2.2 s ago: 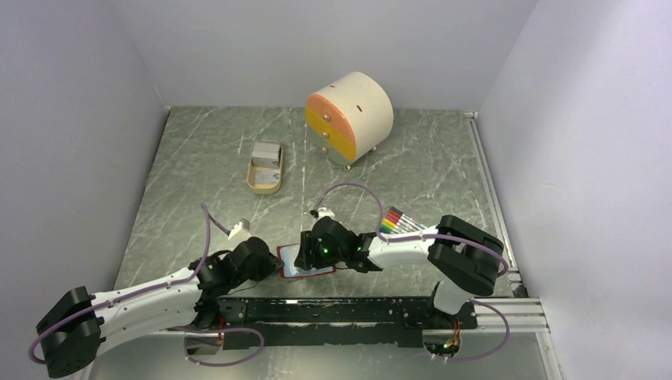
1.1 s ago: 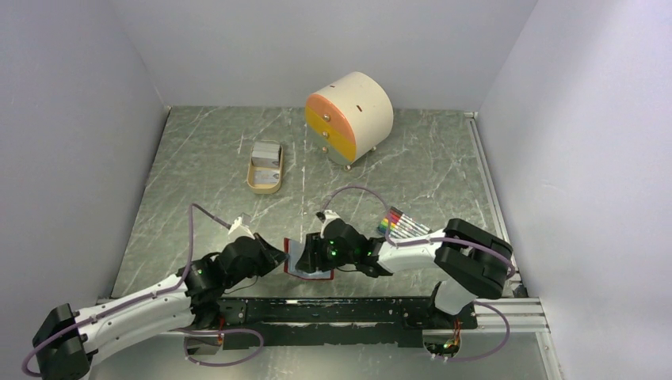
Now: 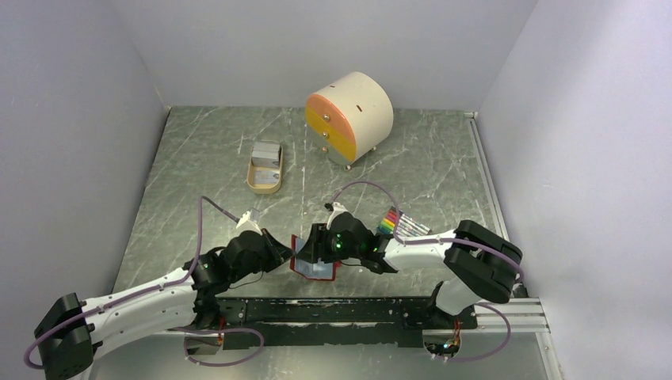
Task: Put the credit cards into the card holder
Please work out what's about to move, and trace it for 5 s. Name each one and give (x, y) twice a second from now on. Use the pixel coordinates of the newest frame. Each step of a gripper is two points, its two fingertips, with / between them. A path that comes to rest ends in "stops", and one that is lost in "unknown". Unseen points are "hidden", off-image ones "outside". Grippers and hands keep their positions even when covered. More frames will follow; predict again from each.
robot's right gripper: (298, 255)/(310, 254) (303, 254)/(313, 253) (307, 252)/(318, 251) (307, 254)/(318, 253) (307, 253)/(318, 251) (309, 254)/(322, 252) (312, 253)/(327, 251) (323, 251)/(338, 248) (312, 255)/(327, 253) (301, 254)/(317, 254) (306, 254)/(320, 254)

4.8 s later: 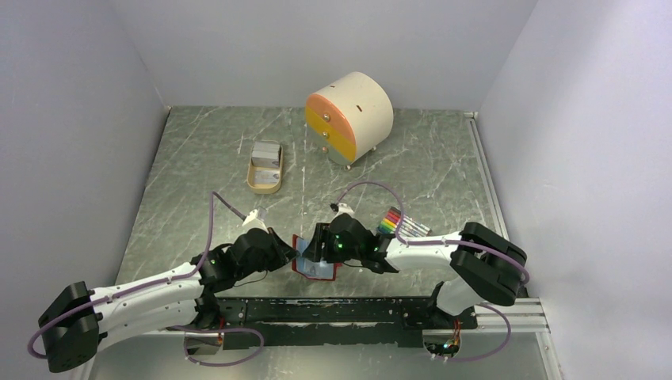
robot's right gripper: (304, 254)/(318, 254) (317, 252)/(332, 252) (312, 252)/(328, 252) (304, 256)/(320, 256) (304, 256)/(321, 255) (314, 257)/(331, 256) (307, 256)/(325, 256) (298, 259)/(316, 259) (302, 256)/(316, 257) (305, 256)/(318, 258) (314, 258)/(323, 260)

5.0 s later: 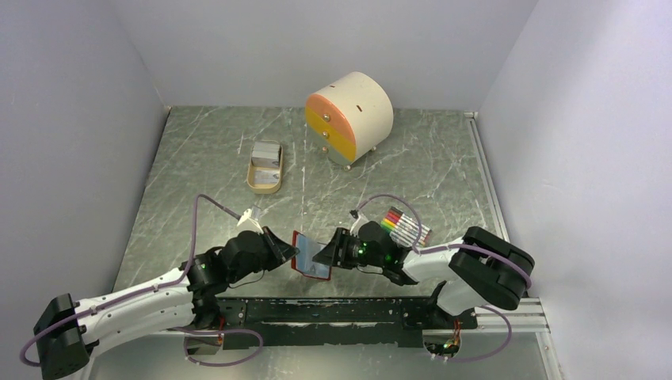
red card holder with blue sleeves: (312, 257) (312, 258) (312, 259) (314, 260) (317, 261) (319, 262) (322, 261) (326, 260) stops
robot's left gripper: (297, 249)/(298, 249) (297, 249)/(298, 249) (297, 251)/(298, 251) (299, 255)/(300, 254) (303, 256)/(304, 255) (304, 255)/(305, 255) (305, 254)/(306, 254) (310, 252)/(311, 251) (315, 252)/(316, 251) stops
robot's right gripper: (313, 258)/(322, 260) (307, 251)/(321, 254) (301, 250)/(315, 255) (301, 252)/(310, 256) (300, 250)/(308, 255) (307, 252)/(315, 257) (316, 253)/(327, 257) (318, 248)/(333, 251) (316, 245)/(331, 247) stops

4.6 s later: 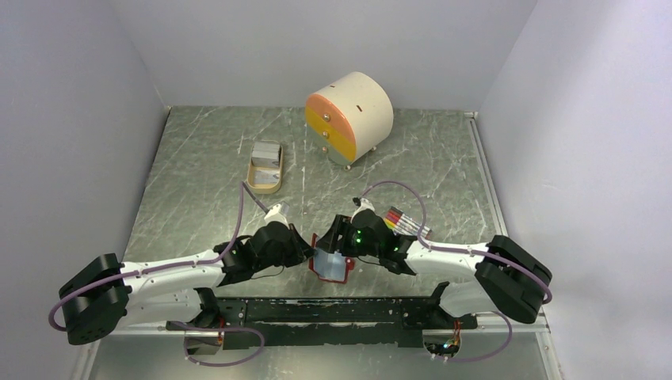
red card holder with blue sleeves: (330, 260) (330, 260) (330, 260) (323, 261) (310, 262) (301, 263) stops
robot's left gripper: (315, 252)/(316, 252) (316, 252)/(317, 251) (316, 252)/(317, 252) (307, 253)/(308, 253) (290, 258)/(291, 258) (279, 260)/(280, 260) stops
robot's right gripper: (317, 243)/(331, 246) (319, 241)/(334, 244) (320, 243)/(335, 246) (331, 247)/(347, 248) (305, 214)/(326, 205) (266, 172)/(282, 152) (265, 179)/(275, 161) (266, 184)/(274, 164) (264, 187)/(269, 166) (262, 188)/(267, 167) (262, 197)/(266, 180)

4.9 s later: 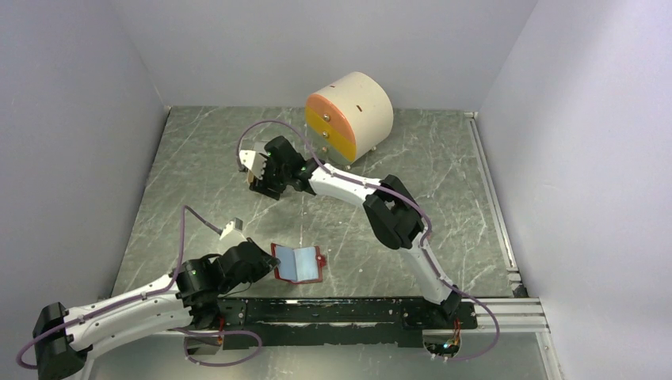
tan oval tray of cards: (266, 169) (266, 169) (266, 169) (266, 172) (267, 178) hidden hidden (267, 188) stops
robot's right gripper: (262, 194)/(266, 177) (259, 195)/(263, 178) (261, 202)/(264, 186) (262, 206)/(265, 192) (263, 216)/(266, 202) (261, 223)/(265, 206) (258, 195)/(264, 174) (260, 179)/(267, 159) (270, 180)/(275, 161) (271, 175)/(275, 159) (270, 171)/(272, 163)

